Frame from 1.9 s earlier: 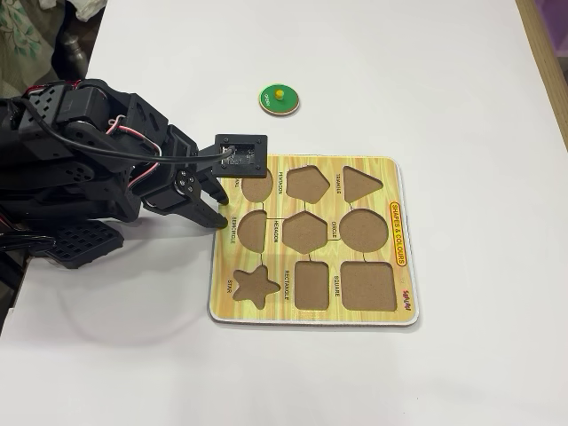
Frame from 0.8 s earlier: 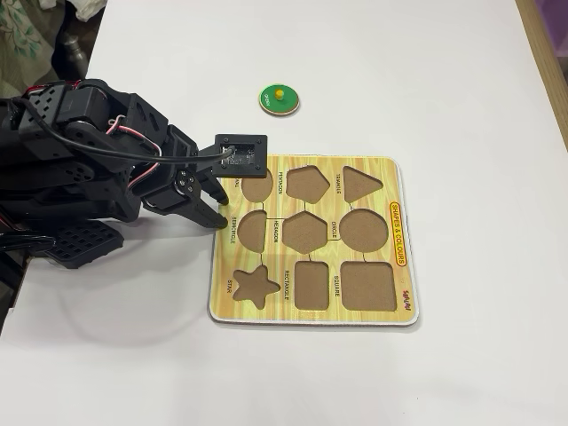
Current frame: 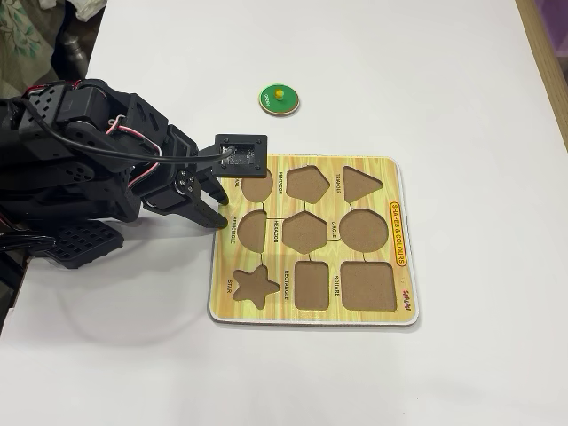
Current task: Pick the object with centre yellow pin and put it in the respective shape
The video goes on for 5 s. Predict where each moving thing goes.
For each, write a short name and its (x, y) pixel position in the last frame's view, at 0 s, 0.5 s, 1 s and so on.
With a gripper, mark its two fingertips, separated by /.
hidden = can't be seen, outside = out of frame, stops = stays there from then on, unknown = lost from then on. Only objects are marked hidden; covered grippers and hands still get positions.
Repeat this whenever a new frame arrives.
gripper: (230, 204)/(228, 222) (225, 206)/(224, 224) (209, 199)/(207, 216) (218, 173)/(217, 191) (258, 119)/(265, 133) (278, 82)/(289, 93) (285, 73)/(297, 83) (273, 78)/(285, 88) (270, 91)/(281, 100) (271, 91)/(282, 101) (269, 97)/(280, 106)

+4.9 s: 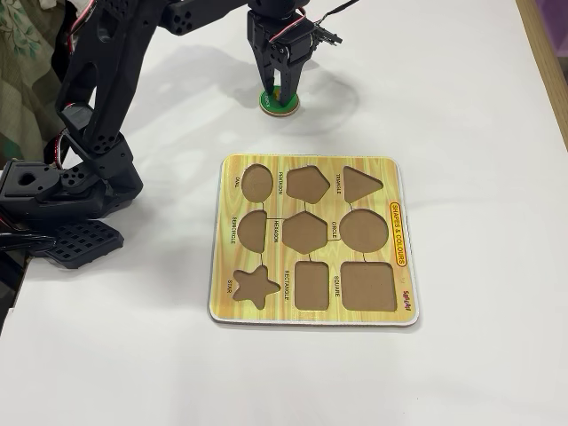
green disc with yellow pin: (279, 101) (282, 98) (285, 94) (318, 121) (350, 179) (366, 198) (378, 208) (387, 221) (381, 244) (359, 241) (360, 227)
gripper: (269, 97)/(280, 106) (270, 98)/(273, 100) (274, 94)/(277, 96) (322, 116)/(325, 119) (348, 176)/(349, 181) (348, 196)/(348, 201) (380, 198)/(380, 203) (381, 214)/(381, 219) (381, 235)/(381, 240) (352, 231)/(352, 236) (352, 214)/(352, 219)

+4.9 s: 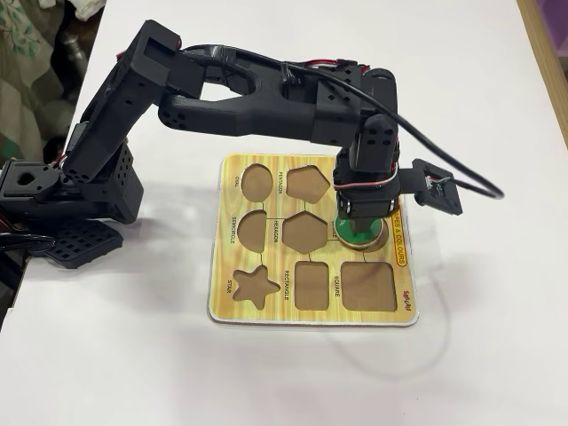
green disc with yellow pin: (359, 227) (366, 225) (372, 225) (373, 228) (366, 230) stops
gripper: (352, 217)/(353, 222) (353, 214)/(354, 218) (367, 214)/(367, 219) (367, 219)/(368, 224) (357, 223)/(357, 228) (355, 223)/(356, 228) (364, 215)/(368, 249) (349, 190)/(352, 226) (314, 159)/(316, 196) (260, 149)/(258, 186) (233, 150)/(230, 186)

